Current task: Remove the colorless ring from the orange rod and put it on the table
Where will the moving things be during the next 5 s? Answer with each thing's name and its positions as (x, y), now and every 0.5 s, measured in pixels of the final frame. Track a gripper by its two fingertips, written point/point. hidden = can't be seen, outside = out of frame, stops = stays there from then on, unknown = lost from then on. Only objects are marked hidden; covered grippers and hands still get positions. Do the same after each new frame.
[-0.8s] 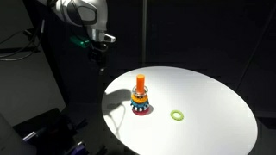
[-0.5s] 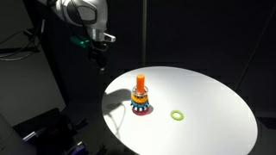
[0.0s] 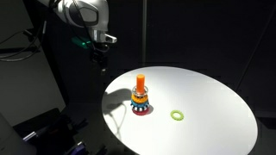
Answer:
gripper: (102, 75)/(94, 70) (110, 76)/(104, 71) (119, 80)/(115, 74) (124, 81)/(120, 75) (124, 82)/(121, 75) (131, 86)/(129, 78) (136, 90)/(134, 82) (138, 93)/(137, 84) (138, 97)/(137, 87) stops

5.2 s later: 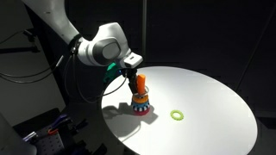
clear plastic ring: (141, 90) (142, 85) (143, 74) (142, 65) (138, 72) (135, 78) (131, 85) (128, 92) (125, 98) stops
gripper: (139, 97)/(139, 88) (139, 91)/(139, 82) (140, 81)/(140, 72) (139, 70)/(139, 62) (136, 73)/(136, 64) (132, 82)/(131, 74) (130, 91)/(129, 82) (128, 97)/(127, 88) (126, 101)/(125, 92) (126, 102)/(125, 94) (126, 96)/(125, 88)

